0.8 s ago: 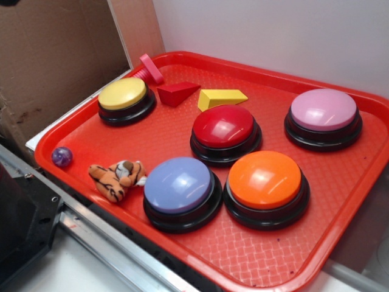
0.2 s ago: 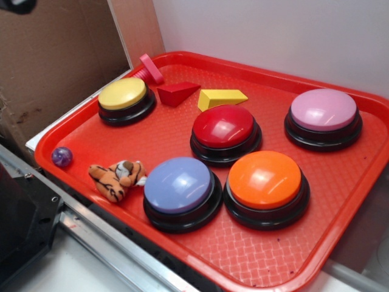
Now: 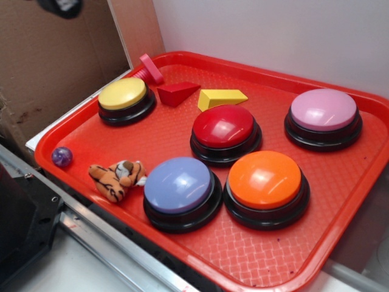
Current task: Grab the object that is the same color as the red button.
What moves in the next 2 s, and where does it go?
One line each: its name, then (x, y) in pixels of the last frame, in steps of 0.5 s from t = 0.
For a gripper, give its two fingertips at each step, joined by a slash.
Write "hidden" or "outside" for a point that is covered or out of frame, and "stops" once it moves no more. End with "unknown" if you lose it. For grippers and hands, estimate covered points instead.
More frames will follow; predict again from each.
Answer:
robot's right gripper: (44, 0)/(75, 14) (141, 31)/(172, 43) (189, 70)/(221, 81) (210, 93)/(240, 106) (217, 96)/(240, 107)

